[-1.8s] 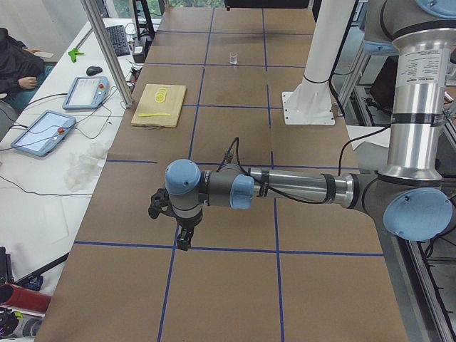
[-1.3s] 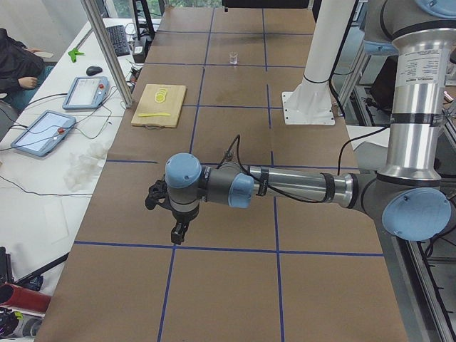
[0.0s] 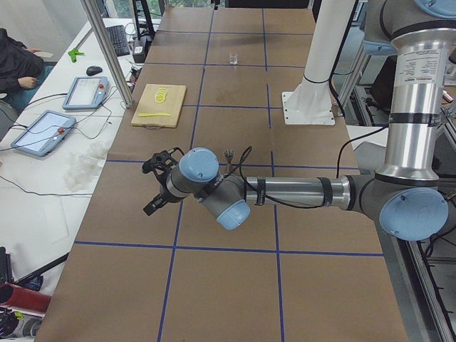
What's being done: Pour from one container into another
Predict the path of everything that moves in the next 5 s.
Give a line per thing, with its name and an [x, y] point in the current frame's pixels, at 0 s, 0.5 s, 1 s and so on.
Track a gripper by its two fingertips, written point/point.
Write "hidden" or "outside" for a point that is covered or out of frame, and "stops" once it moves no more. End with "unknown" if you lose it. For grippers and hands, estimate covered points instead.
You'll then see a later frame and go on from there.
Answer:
robot's left gripper: [150, 210]/[171, 194] [159, 178]/[177, 163] [178, 151]/[190, 136] [195, 139]/[204, 123] [207, 141]/[213, 126] [216, 153]/[221, 138] [222, 159]/[227, 143] [224, 163]/[229, 148] [225, 164]/[230, 149] [225, 167]/[230, 153] [224, 167]/[229, 154]

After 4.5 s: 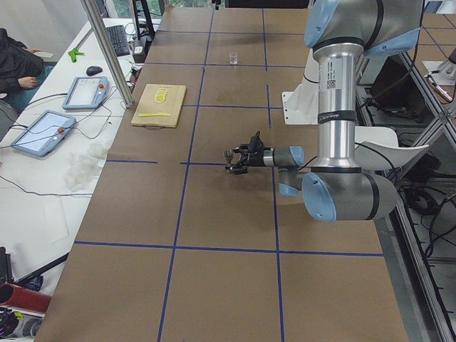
steel jigger: [229, 161] [229, 161] [229, 161] [229, 161] [228, 161] [228, 162] [227, 151] [227, 139] [226, 127] [222, 102] [216, 86]
robot's left gripper: [225, 167]/[230, 153] [224, 167]/[229, 154] [224, 167]/[227, 157] [224, 167]/[227, 158] [224, 168]/[226, 160] [224, 166]/[225, 163] [224, 158]/[226, 155] [227, 148]/[229, 146] [223, 133]/[227, 131] [220, 106]/[224, 105] [212, 89]/[216, 89]

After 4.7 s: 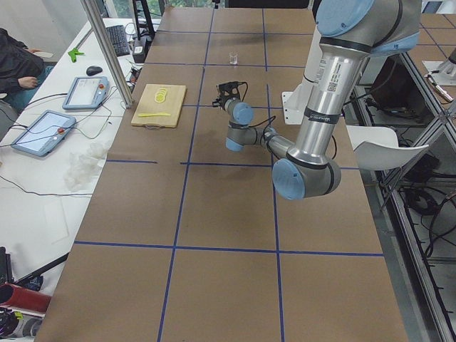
steel jigger: [221, 94] [214, 83] [208, 72] [210, 70] stops
robot's left gripper: [219, 99]/[222, 98] [209, 86]/[213, 86] [207, 81]/[210, 80] [209, 79]/[213, 79] [209, 79]/[213, 79] [209, 82]/[212, 81] [212, 79]/[216, 78] stops
robot's right gripper: [216, 9]/[214, 4] [216, 9]/[214, 4] [216, 9]/[214, 3] [216, 8]/[214, 3] [215, 7]/[214, 2] [218, 14]/[219, 10] [227, 19]/[227, 14] [229, 30]/[230, 24] [229, 41]/[230, 35] [231, 48]/[233, 41] [230, 54]/[231, 46]

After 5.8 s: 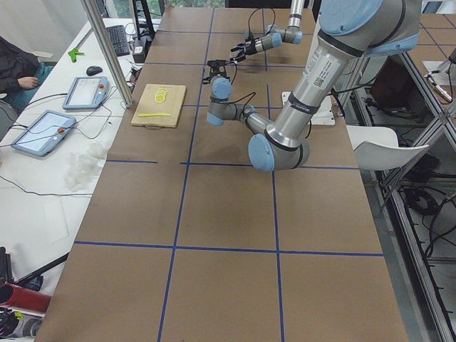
small clear glass: [234, 58] [234, 58] [234, 58] [234, 58] [233, 57] [230, 56] [225, 55] [220, 54] [216, 53] [213, 52] [210, 51]
robot's right gripper: [228, 60]/[229, 51] [228, 61]/[230, 52] [228, 61]/[229, 54] [228, 60]/[228, 55] [227, 60]/[228, 55] [227, 57]/[227, 52] [223, 52]/[223, 46] [218, 54]/[217, 49] [208, 55]/[207, 49] [204, 52]/[202, 45] [202, 53]/[201, 45]

